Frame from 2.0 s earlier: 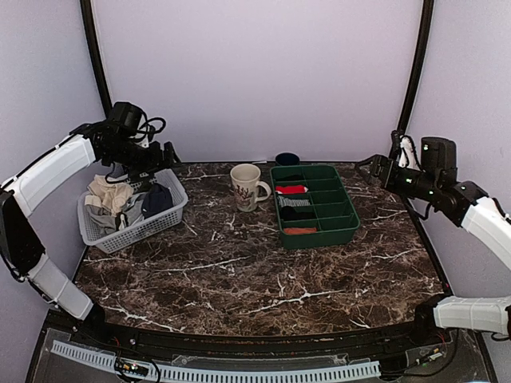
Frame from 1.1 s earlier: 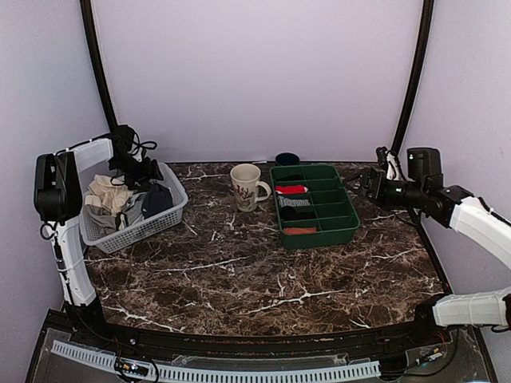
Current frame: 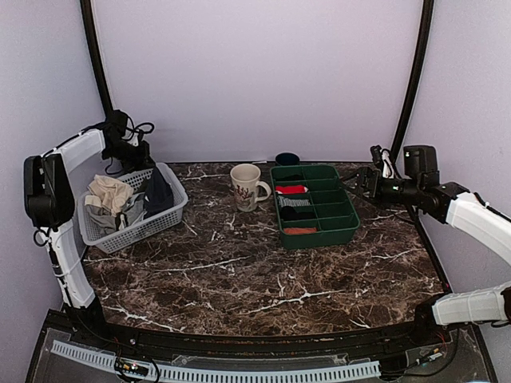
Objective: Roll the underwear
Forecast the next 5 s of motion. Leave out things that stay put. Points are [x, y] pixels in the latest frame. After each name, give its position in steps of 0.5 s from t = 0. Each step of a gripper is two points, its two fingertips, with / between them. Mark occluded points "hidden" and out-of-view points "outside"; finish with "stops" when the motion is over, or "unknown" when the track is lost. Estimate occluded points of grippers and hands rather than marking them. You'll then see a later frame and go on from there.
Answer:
navy underwear with cream waistband: [157, 194] [161, 172] [219, 175] [256, 265] [259, 274] [257, 282] [244, 290] [239, 292] [238, 291] [234, 286] [235, 280]
robot's left gripper: [155, 166]/[156, 166] [162, 124]/[162, 124] [206, 99]/[206, 99] [169, 199]/[185, 192] [222, 260]/[232, 264] [230, 299]/[235, 302] [208, 295]/[216, 300] [203, 250]/[213, 253] [210, 247]/[219, 250] [208, 241]/[213, 244] [214, 229]/[226, 236]
robot's right gripper: [339, 182]/[357, 192] [337, 178]/[353, 189] [333, 180]/[348, 191] [332, 192]/[347, 200] [323, 223]/[337, 226] [324, 243]/[337, 243] [323, 257]/[333, 257] [299, 286]/[307, 283] [278, 281]/[284, 278] [283, 291]/[286, 289] [279, 280]/[284, 276]

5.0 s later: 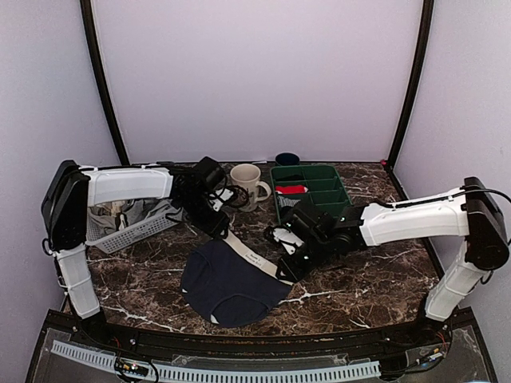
navy underwear with cream waistband: [235, 280] [236, 279] [236, 279] [238, 281] [245, 284] [254, 281] [256, 281] [254, 286] stops
green divided organizer tray: [314, 205] [314, 205] [329, 199] stops
robot's left gripper: [213, 229]/[225, 236] [196, 253]/[209, 259] [190, 261]/[203, 266] [196, 277]/[206, 282] [199, 291]/[207, 295] [225, 265]/[233, 270] [224, 266]/[233, 271] [215, 283]/[222, 287] [220, 261]/[228, 267] [225, 245]/[234, 250] [224, 248]/[232, 252]
robot's right gripper: [277, 276]/[283, 272] [263, 242]/[269, 239] [300, 239]/[307, 236] [263, 269]/[267, 266] [274, 288]/[277, 286] [283, 307]/[285, 305] [278, 279]/[282, 277] [273, 298]/[276, 296] [277, 262]/[283, 257] [285, 251]/[291, 246] [286, 250]/[287, 248]

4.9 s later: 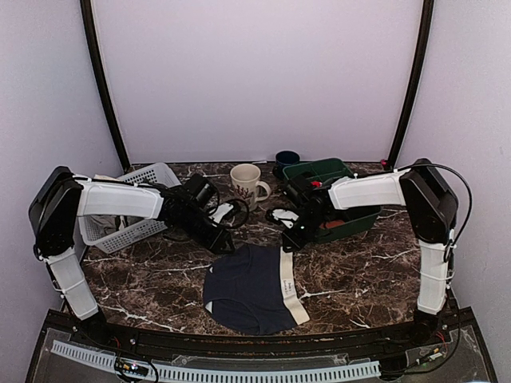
navy underwear with cream waistband: [255, 288] [255, 286] [256, 282] [256, 283] [255, 283] [255, 283] [255, 279] [253, 276] stops
robot's left gripper: [225, 247]/[233, 251] [229, 244]/[236, 248] [228, 242]/[237, 249] [234, 245]/[239, 251] [232, 237]/[237, 244] [233, 245]/[236, 249] [233, 240]/[233, 240] [231, 225]/[231, 225] [230, 265]/[230, 266] [228, 275]/[228, 276] [225, 255]/[225, 256]
robot's right gripper: [285, 250]/[288, 247] [284, 241]/[284, 241] [282, 232]/[282, 231] [275, 239]/[275, 239] [275, 240]/[275, 240] [278, 244]/[278, 244] [282, 241]/[282, 241] [285, 234]/[285, 234] [292, 272]/[292, 271] [287, 285]/[287, 285] [284, 263]/[284, 263]

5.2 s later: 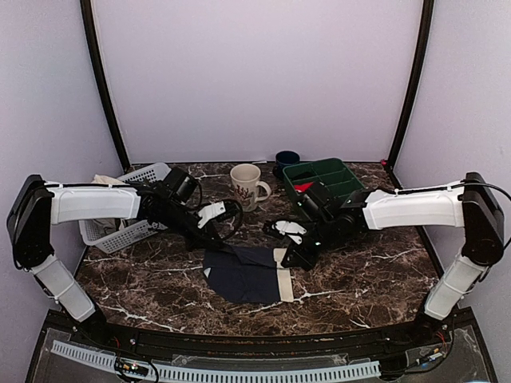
navy underwear with cream waistband: [251, 274] [250, 279] [250, 281] stops
robot's left gripper: [222, 246]/[222, 246] [216, 275]/[216, 275] [218, 281]/[218, 285] [225, 278]/[225, 290] [248, 285]/[248, 297] [248, 290]/[248, 298] [269, 271]/[270, 283] [286, 283]/[285, 294] [286, 289]/[286, 297] [286, 291]/[286, 292] [286, 293]/[286, 294]
robot's right gripper: [283, 265]/[283, 265] [284, 287]/[284, 287] [286, 295]/[287, 293] [287, 281]/[291, 276] [287, 274]/[292, 272] [280, 263]/[288, 263] [282, 266]/[291, 268] [282, 266]/[291, 270] stops

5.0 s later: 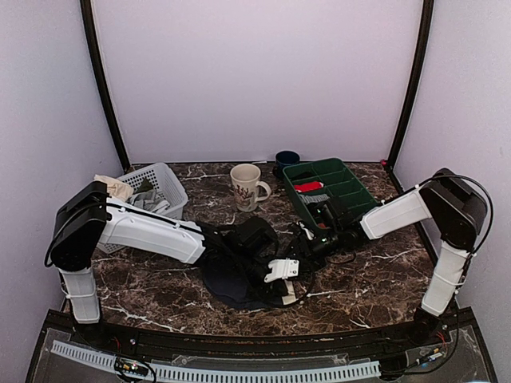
robot's left gripper: [286, 293]/[286, 294] [288, 304]/[288, 305] [288, 305]/[287, 309] [287, 306]/[287, 311] [287, 306]/[286, 311] [280, 296]/[280, 307] [245, 286]/[247, 293] [235, 273]/[237, 281] [256, 288]/[256, 296] [278, 292]/[278, 302] [279, 299]/[279, 302]
robot's right gripper: [279, 263]/[290, 269] [278, 262]/[289, 268] [281, 261]/[292, 266] [294, 251]/[305, 255] [275, 261]/[280, 263] [279, 274]/[282, 275] [280, 274]/[282, 275] [280, 263]/[286, 264] [295, 276]/[299, 277] [297, 291]/[298, 292] [293, 294]/[295, 295]

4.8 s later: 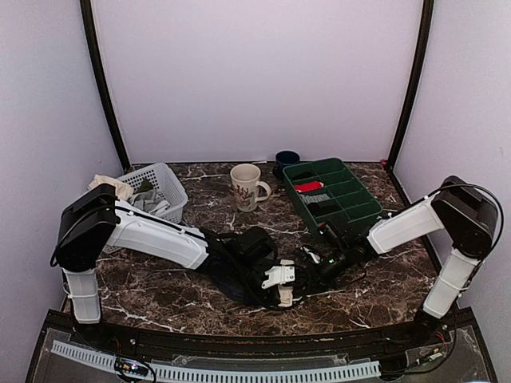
robot's left gripper: [278, 298]/[278, 303] [282, 295]/[282, 295] [282, 299]/[282, 299] [282, 305]/[282, 308] [279, 292]/[279, 306] [254, 279]/[256, 293] [242, 293]/[244, 302] [226, 255]/[233, 266] [219, 254]/[226, 257] [209, 266]/[212, 267] [207, 226]/[221, 239]
robot's right gripper: [294, 294]/[295, 295] [292, 295]/[292, 296] [291, 296]/[291, 296] [299, 292]/[301, 293] [299, 284]/[305, 285] [290, 275]/[296, 275] [280, 293]/[285, 293] [278, 278]/[284, 277] [277, 269]/[281, 269] [285, 275]/[288, 274] [291, 236]/[301, 226]

